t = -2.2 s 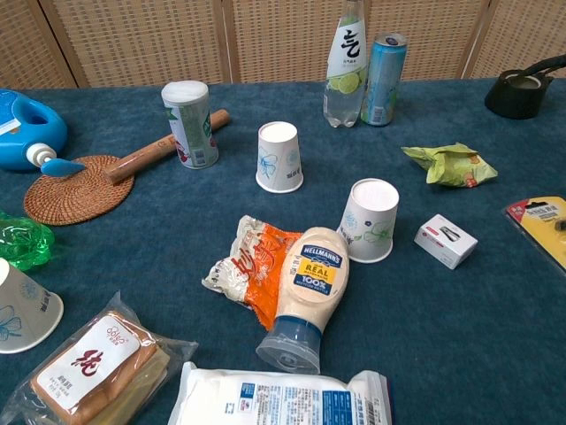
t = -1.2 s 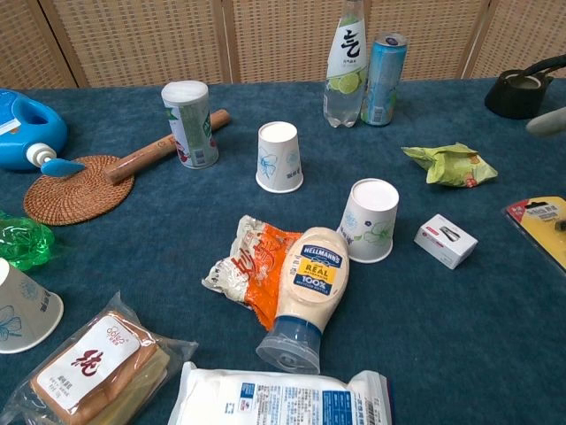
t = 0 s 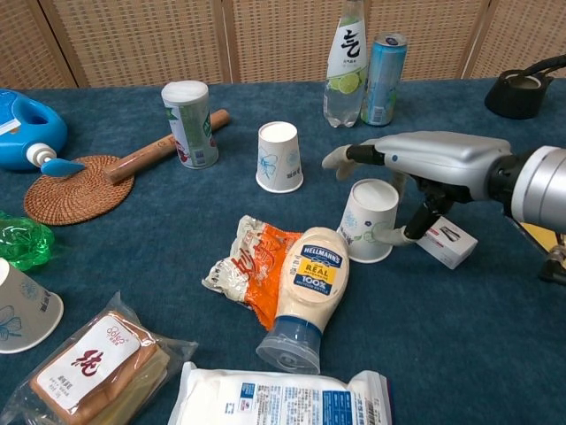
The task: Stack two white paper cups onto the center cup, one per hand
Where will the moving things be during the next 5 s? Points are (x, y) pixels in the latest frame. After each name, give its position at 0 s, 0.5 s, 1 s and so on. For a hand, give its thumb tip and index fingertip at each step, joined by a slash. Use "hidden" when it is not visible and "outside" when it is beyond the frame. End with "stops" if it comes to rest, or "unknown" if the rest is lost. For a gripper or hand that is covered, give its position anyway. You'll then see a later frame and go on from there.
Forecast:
white paper cup with green flower: (369, 220) (376, 225) (354, 160) (311, 97) (285, 98) (280, 98) (282, 105) (285, 110) (284, 115) (281, 129) (279, 143)
right robot hand: (374, 232)/(324, 165) (372, 232)/(347, 204) (351, 166)/(325, 136) (303, 96)/(284, 72) (271, 97)/(256, 75) (266, 98)/(252, 76) (268, 104)/(253, 83) (273, 109)/(257, 85) (274, 113)/(253, 81) (277, 116)/(252, 77) (339, 115)/(308, 52)

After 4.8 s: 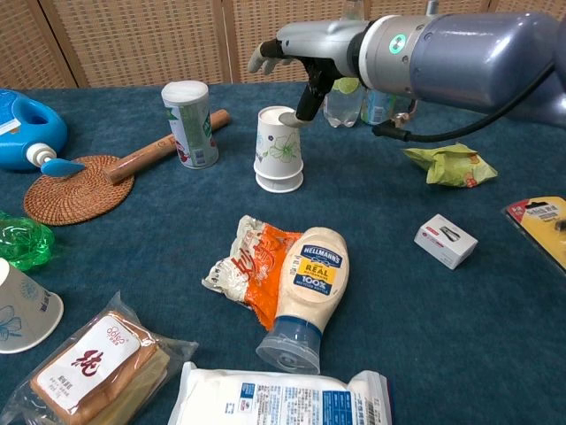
white paper cup with blue flowers: (12, 305) (12, 305) (12, 305) (12, 305) (12, 305) (12, 305) (12, 302) (34, 241) (96, 137) (181, 74) (242, 71)
right robot hand: (280, 118)/(251, 70) (428, 112)/(395, 24) outside outside outside outside outside outside outside outside outside
left robot hand: outside outside outside outside (0, 319)/(14, 219) (0, 324)/(45, 231) (0, 327)/(48, 263) (22, 265)/(61, 221) (86, 156)/(121, 115) (174, 88)/(202, 51) (240, 82)/(259, 43)

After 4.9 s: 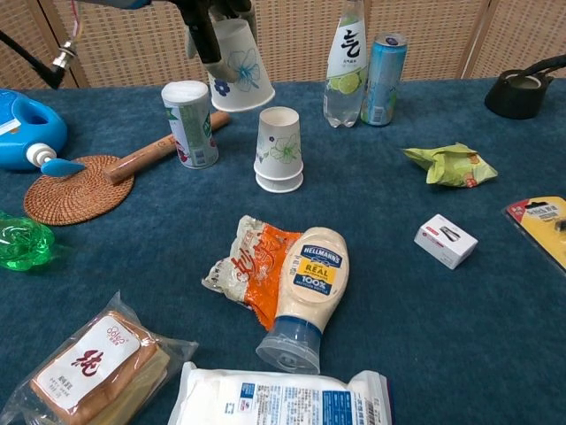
white paper cup with blue flowers: (238, 66) (258, 88) (258, 104) (258, 113) (258, 113) (258, 113) (274, 125) (279, 143) stops
left robot hand: (235, 78)/(255, 39) (260, 97)/(274, 58) (267, 97)/(288, 46) (258, 78)/(282, 23) (219, 54)/(245, 0) (221, 85)/(256, 24) (257, 86)/(293, 20) (250, 91)/(283, 26) (193, 69)/(217, 4) outside outside

